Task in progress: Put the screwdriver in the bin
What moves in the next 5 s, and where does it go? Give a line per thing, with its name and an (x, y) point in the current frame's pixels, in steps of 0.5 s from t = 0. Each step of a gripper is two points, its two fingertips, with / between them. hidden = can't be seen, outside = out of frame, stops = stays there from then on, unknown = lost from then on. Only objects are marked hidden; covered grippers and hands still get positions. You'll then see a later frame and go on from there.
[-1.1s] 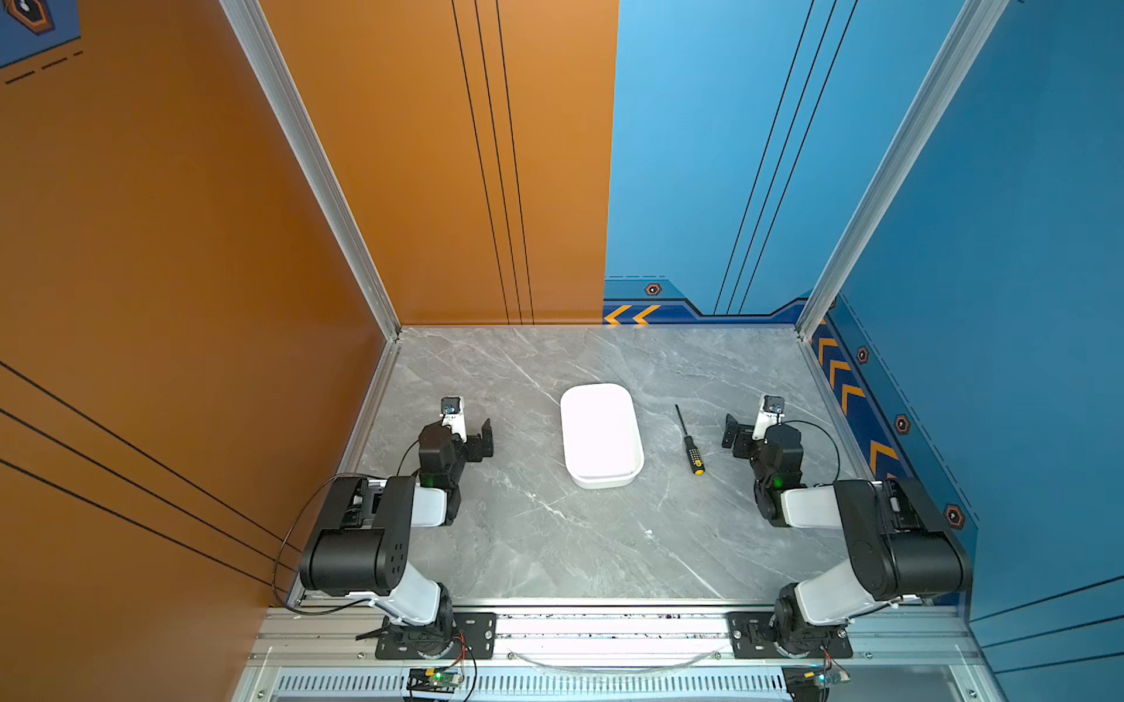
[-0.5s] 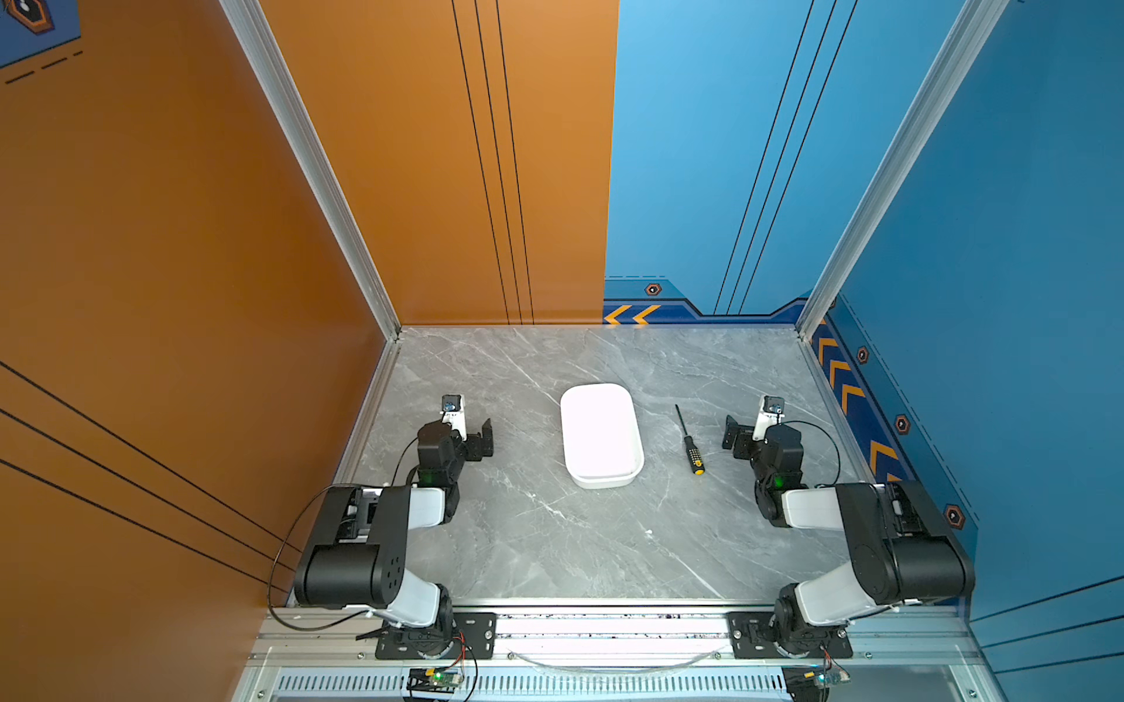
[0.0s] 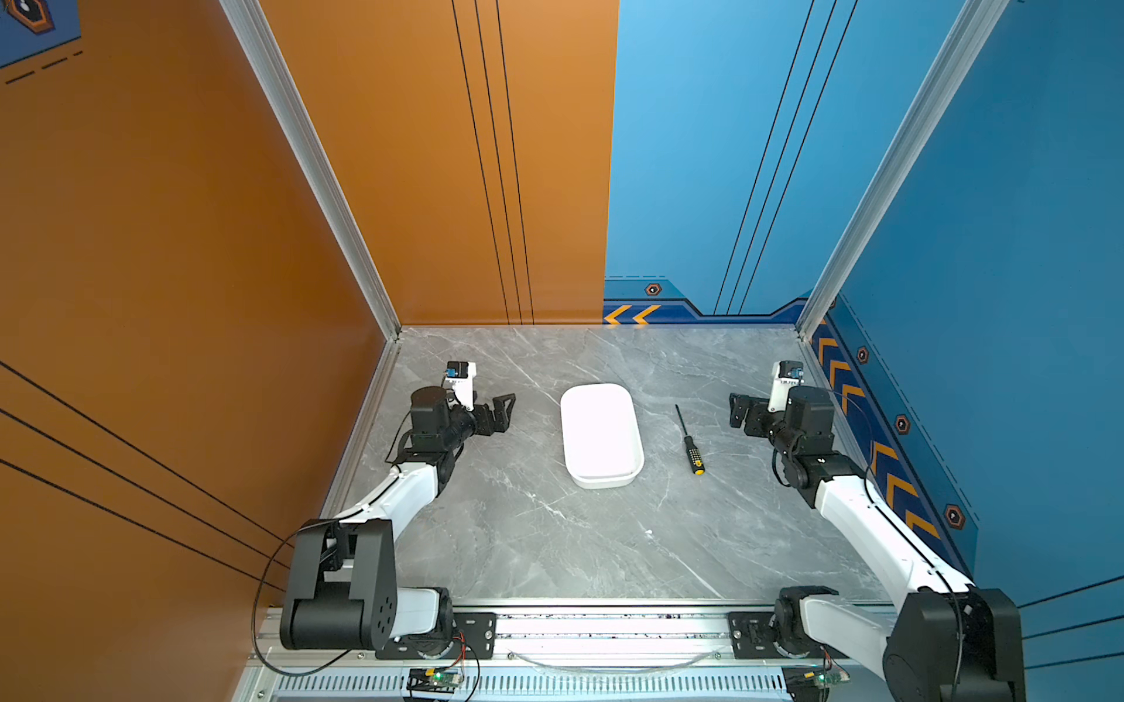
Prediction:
black and yellow screwdriver: (690, 444) (690, 444) (690, 444) (690, 444) (690, 444) (690, 444) (688, 437) (655, 395) (621, 419) (606, 433) (604, 438)
left gripper: (511, 409)/(515, 395) (530, 424)/(538, 411) (540, 432)/(549, 421) (546, 441)/(555, 430) stops
right gripper: (731, 411)/(732, 395) (696, 442)/(697, 428) (677, 456)/(683, 442) (676, 455)/(681, 441) (681, 455)/(692, 446) (685, 455)/(697, 449) (685, 448)/(696, 444) (652, 409)/(664, 407) (616, 437)/(628, 435) (600, 450)/(613, 448) (599, 454)/(611, 452)

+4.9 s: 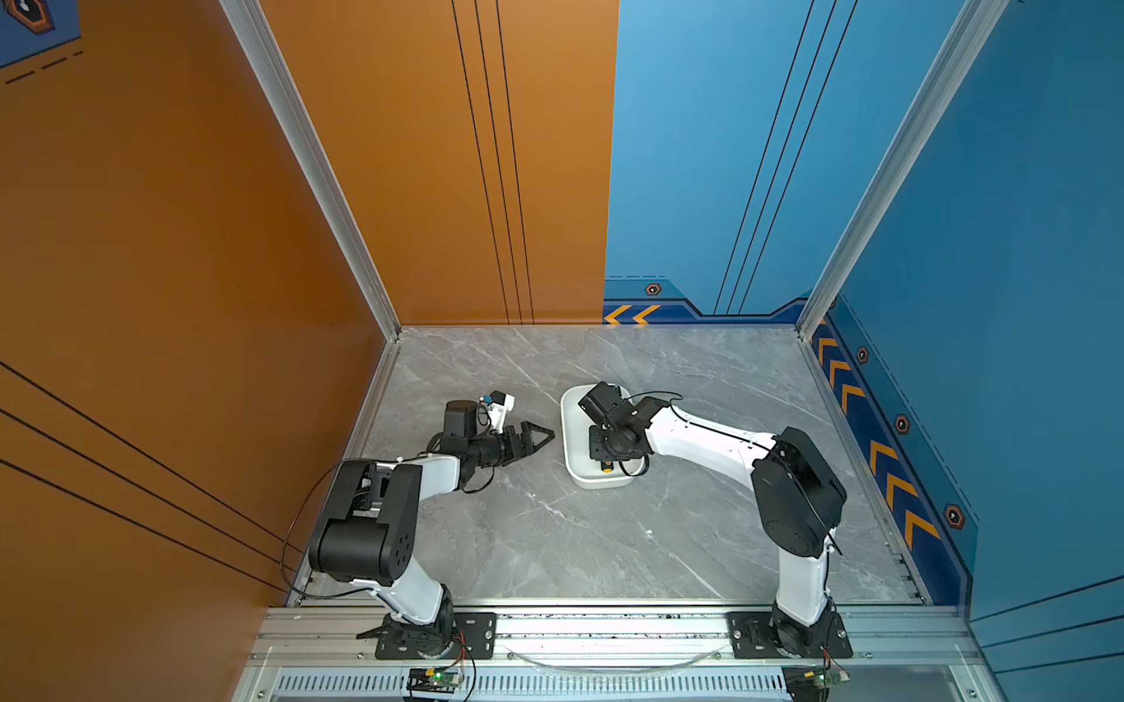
left gripper: (546, 441)/(555, 430) (546, 441)/(555, 431) (546, 442)/(554, 433) (546, 442)/(553, 433) (546, 442)/(553, 433) (546, 442)/(553, 433) (536, 432)/(543, 419) (498, 433)/(499, 419) (479, 433)/(477, 418) (479, 433)/(478, 419) (493, 437)/(494, 423)
right gripper: (599, 453)/(611, 451) (597, 457)/(610, 455) (596, 459)/(608, 458) (593, 460)/(610, 458) (592, 458)/(611, 457) (606, 422)/(620, 413) (706, 411)/(706, 395) (732, 433)/(737, 414) (734, 437)/(738, 419) (729, 434)/(731, 418) (727, 429)/(731, 413)

